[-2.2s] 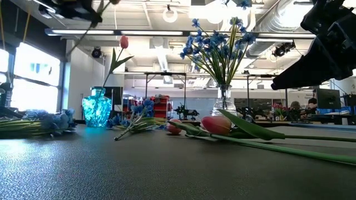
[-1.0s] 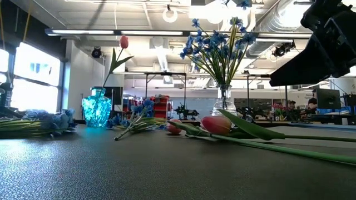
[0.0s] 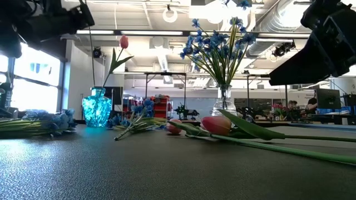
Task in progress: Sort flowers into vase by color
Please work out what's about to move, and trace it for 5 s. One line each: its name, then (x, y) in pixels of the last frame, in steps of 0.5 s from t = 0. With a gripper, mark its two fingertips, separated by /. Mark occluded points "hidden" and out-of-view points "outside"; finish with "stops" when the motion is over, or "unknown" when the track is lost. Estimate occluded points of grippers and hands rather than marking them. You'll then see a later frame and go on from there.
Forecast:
pink tulip: (90, 32) (93, 40) (97, 60) (96, 58) (96, 56) (94, 50) (94, 49) (96, 58) (96, 63) (95, 67) (94, 69)
left gripper: (91, 26)/(94, 23) (95, 38)/(97, 35) (99, 49)/(102, 42) (104, 48)/(107, 44) (108, 48)/(112, 46) (109, 42)/(112, 41) (107, 42)/(112, 42) (102, 52)/(110, 52) (90, 53)/(99, 53) (79, 54)/(88, 54) (79, 44)/(88, 41)

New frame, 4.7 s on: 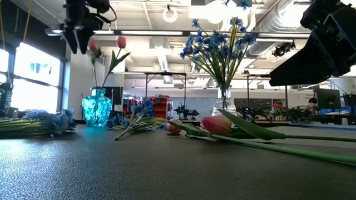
blue flower bunch: (138, 121) (138, 121) (138, 121) (138, 121) (138, 121) (152, 103) (167, 86) (176, 57) (178, 11) (170, 5) (181, 12)
left gripper: (75, 54)/(84, 54) (83, 37)/(91, 33) (91, 34)/(100, 28) (102, 87)/(115, 86) (127, 122)/(144, 122) (137, 101)/(148, 101) (146, 81)/(152, 79) (160, 51)/(164, 49) (181, 7)/(185, 3) outside outside
right gripper: (270, 85)/(270, 75) (270, 85)/(270, 74) (270, 85)/(270, 73) (270, 85)/(270, 72) (270, 84)/(270, 72) (266, 80)/(268, 67) (262, 75)/(266, 62) (237, 58)/(239, 43) (180, 24)/(177, 4) (175, 7)/(175, 2) (180, 16)/(180, 11)

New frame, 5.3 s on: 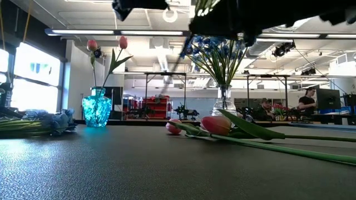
blue flower bunch: (199, 17) (234, 19) (236, 23) (233, 33) (225, 51) (226, 53) (227, 53) (228, 53) (229, 53) (233, 53) (234, 53)
left gripper: (165, 9)/(169, 6) (154, 23)/(159, 11) (154, 25)/(160, 12) (155, 24)/(160, 12) (155, 24)/(160, 12) (155, 23)/(160, 11) (154, 23)/(160, 11) (154, 24)/(160, 13) (154, 24)/(160, 13) (150, 30)/(155, 19) (155, 60)/(163, 51)
right gripper: (189, 29)/(190, 25) (228, 37)/(228, 33) (230, 42)/(231, 38) (225, 54)/(226, 50) (230, 68)/(230, 63) (236, 72)/(230, 67) (240, 68)/(232, 62) (243, 62)/(235, 54) (246, 57)/(238, 48) (266, 64)/(260, 53) (274, 71)/(269, 62)

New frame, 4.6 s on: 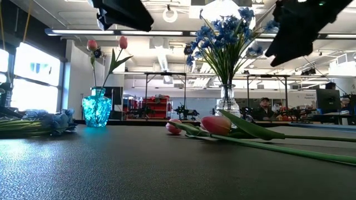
blue flower bunch: (234, 53) (234, 53) (234, 53) (235, 53) (235, 53) (238, 55) (240, 57) stops
pink tulip: (245, 142) (245, 142) (245, 142) (243, 143) (240, 144) (238, 144) (230, 143) (211, 140) (195, 139) (186, 138) (157, 136)
left gripper: (149, 32)/(154, 21) (157, 67)/(166, 58) (164, 102)/(178, 95) (166, 124)/(183, 118) (159, 126)/(175, 122) (163, 124)/(180, 121) (162, 126)/(178, 123) (152, 125)/(166, 123) (142, 117)/(155, 115) (151, 130)/(164, 128) (149, 123)/(158, 121)
right gripper: (271, 66)/(265, 55) (275, 72)/(270, 64) (278, 78)/(275, 73) (280, 82)/(278, 78) stops

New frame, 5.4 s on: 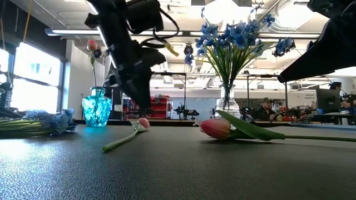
pink tulip: (130, 135) (128, 127) (127, 119) (125, 111) (148, 52) (138, 27) (129, 16) (114, 23) (101, 31) (99, 34) (99, 39)
left gripper: (145, 113)/(150, 112) (143, 113)/(148, 112) (141, 114)/(146, 112) (140, 114)/(144, 112) (155, 49)/(159, 46) (143, 21)/(147, 17) (131, 7)/(135, 4) (114, 17)/(118, 13) (101, 27)/(104, 23) (99, 33)/(102, 29) (100, 37)/(103, 34)

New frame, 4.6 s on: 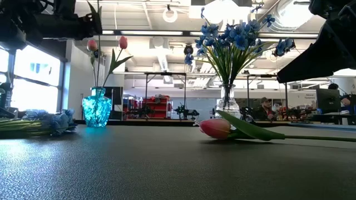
pink tulip: (99, 34) (100, 40) (93, 55) (95, 57) (96, 58) (97, 60) (101, 67) (105, 67) stops
blue flower bunch: (37, 124) (37, 124) (37, 124) (37, 124) (37, 124) (37, 124) (37, 124) (37, 124) (37, 124) (40, 124) (45, 123)
left gripper: (99, 34)/(102, 30) (100, 38)/(103, 34) (105, 40)/(102, 24) (111, 31)/(109, 13) (111, 28)/(113, 18) (114, 30)/(119, 28) (130, 44)/(133, 42) outside outside outside outside

